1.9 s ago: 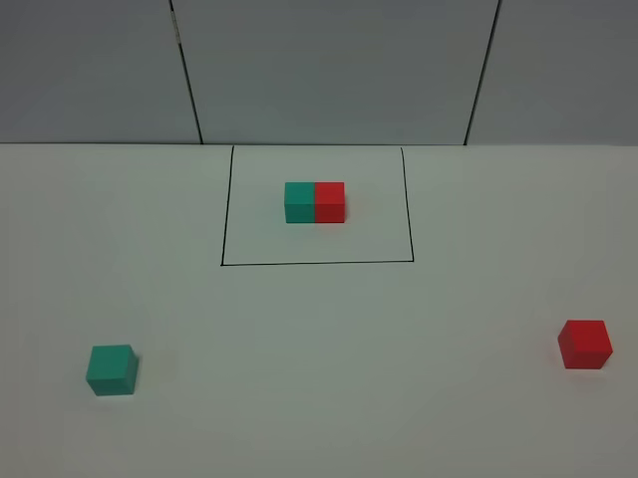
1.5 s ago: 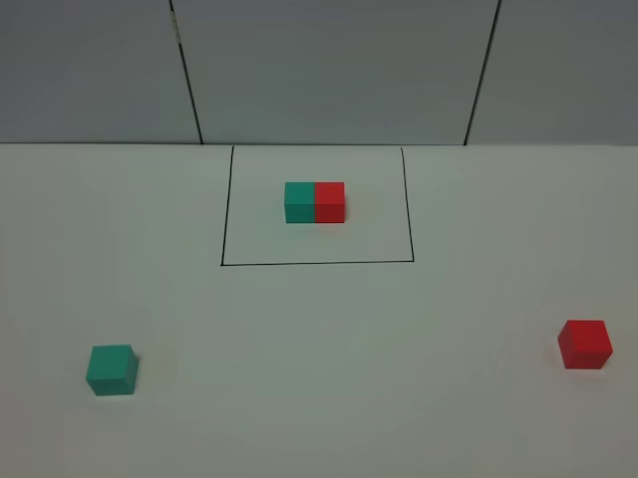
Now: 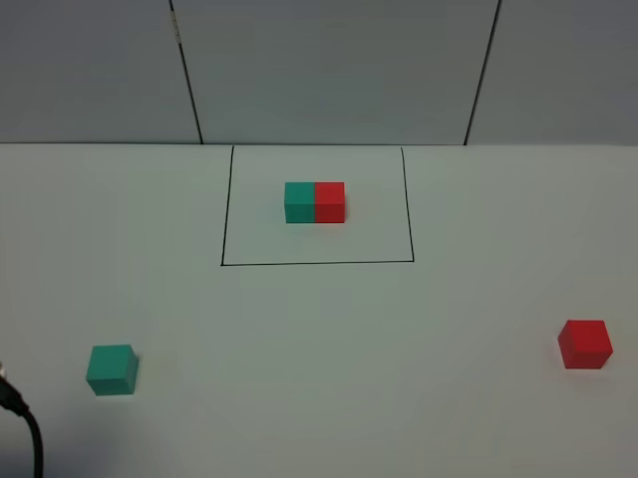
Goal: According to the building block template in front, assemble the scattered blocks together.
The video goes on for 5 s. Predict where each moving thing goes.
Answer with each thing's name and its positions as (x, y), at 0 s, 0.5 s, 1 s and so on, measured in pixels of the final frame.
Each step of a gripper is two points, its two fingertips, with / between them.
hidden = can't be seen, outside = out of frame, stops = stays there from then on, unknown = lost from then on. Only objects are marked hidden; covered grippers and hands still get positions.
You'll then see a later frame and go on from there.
left gripper: outside outside (59, 397)/(72, 334) (78, 391)/(91, 327) (96, 397)/(106, 333) (107, 401)/(117, 337) (104, 403)/(116, 340) (100, 406)/(116, 342) (104, 395)/(118, 353) (107, 389)/(122, 356) (153, 362)/(166, 331)

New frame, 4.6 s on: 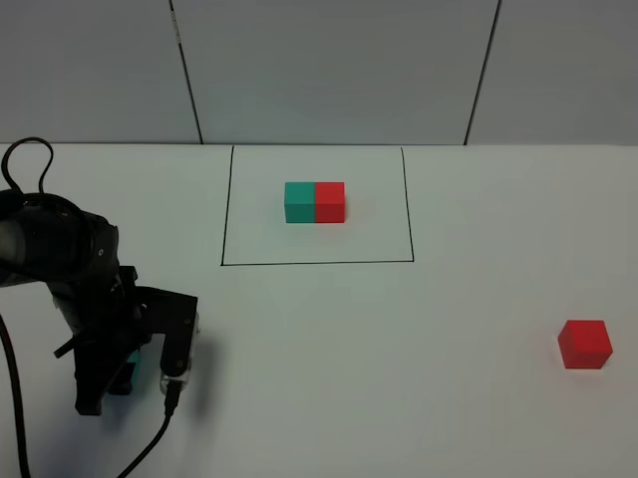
green cube: (117, 369) hidden hidden hidden hidden (337, 322) stops
left gripper: (108, 388)/(123, 356) (164, 355)/(177, 325) (221, 322)/(231, 293) (264, 315)/(272, 286) (297, 326)/(302, 296) (331, 337)/(333, 306) (337, 340)/(338, 308) (339, 348)/(339, 304) (343, 360)/(340, 297) (343, 350)/(341, 288) (342, 335)/(340, 276)

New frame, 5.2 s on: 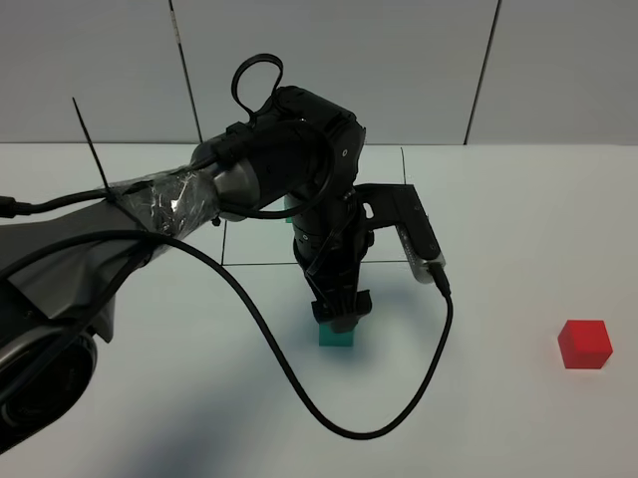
left gripper: (343, 331)/(339, 272) (297, 286)/(310, 237) (250, 236)/(267, 191) (227, 200)/(241, 154) (170, 254)/(187, 206) (97, 334)/(113, 286) (26, 438)/(48, 389) outside outside outside outside

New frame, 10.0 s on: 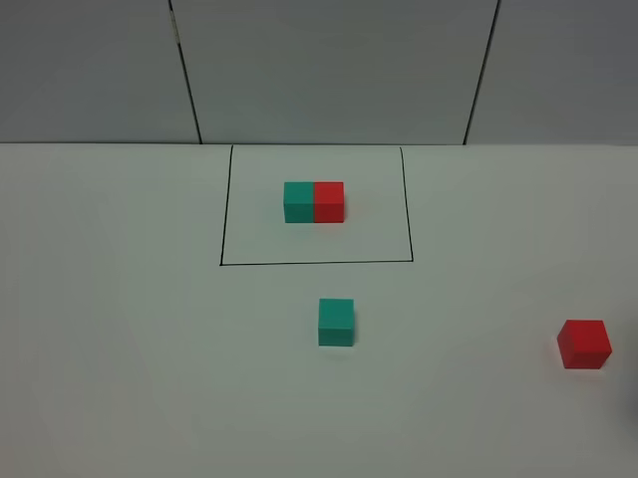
red cube: (585, 345) (585, 345) (585, 345) (585, 345) (585, 345) (585, 344) (581, 342) (545, 327) (495, 306) (454, 304) (417, 316)
right gripper: outside outside outside (631, 382)/(607, 326) (618, 376)/(595, 320) (609, 372)/(588, 322) (599, 364)/(583, 327) (564, 348)/(550, 315) (515, 327)/(502, 295) (473, 325)/(464, 292) (432, 336)/(428, 304)

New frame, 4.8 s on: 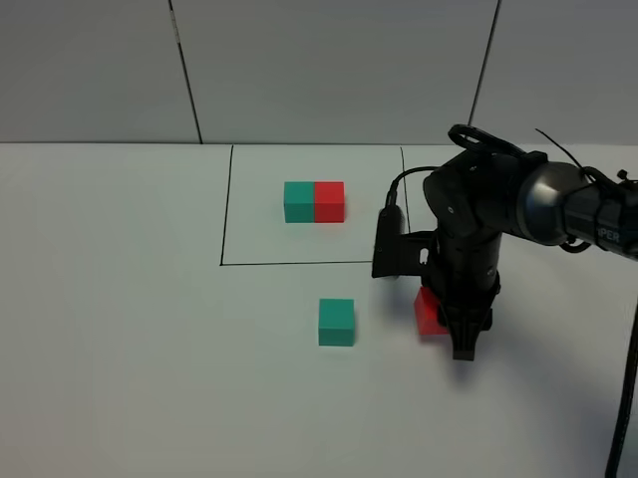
red cube: (435, 311) (400, 322) (396, 322) (392, 322) (387, 322) (381, 322) (376, 323) (373, 323) stops
right gripper: (452, 332)/(445, 299) (412, 341)/(411, 309) (405, 341)/(405, 309) (398, 341)/(400, 309) (393, 342)/(395, 309) (388, 342)/(390, 309) (383, 343)/(386, 310) (380, 343)/(383, 310) (379, 344)/(381, 311) (377, 350)/(382, 303) (376, 356)/(384, 296)

